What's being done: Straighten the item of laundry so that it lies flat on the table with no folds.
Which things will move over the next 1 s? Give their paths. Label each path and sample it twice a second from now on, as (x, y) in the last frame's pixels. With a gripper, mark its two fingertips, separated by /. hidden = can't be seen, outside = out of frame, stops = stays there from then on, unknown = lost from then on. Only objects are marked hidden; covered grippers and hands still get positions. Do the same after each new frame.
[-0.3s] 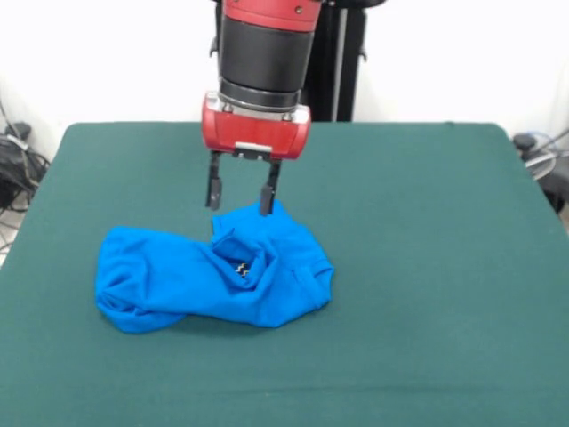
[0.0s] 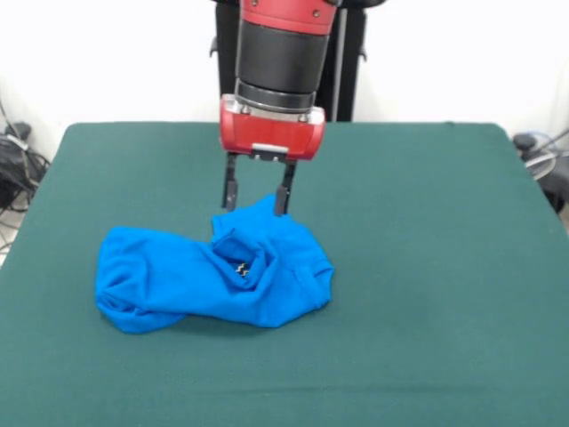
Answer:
gripper: (281, 212)/(244, 209) (287, 217)/(250, 214) (262, 218)/(224, 214)

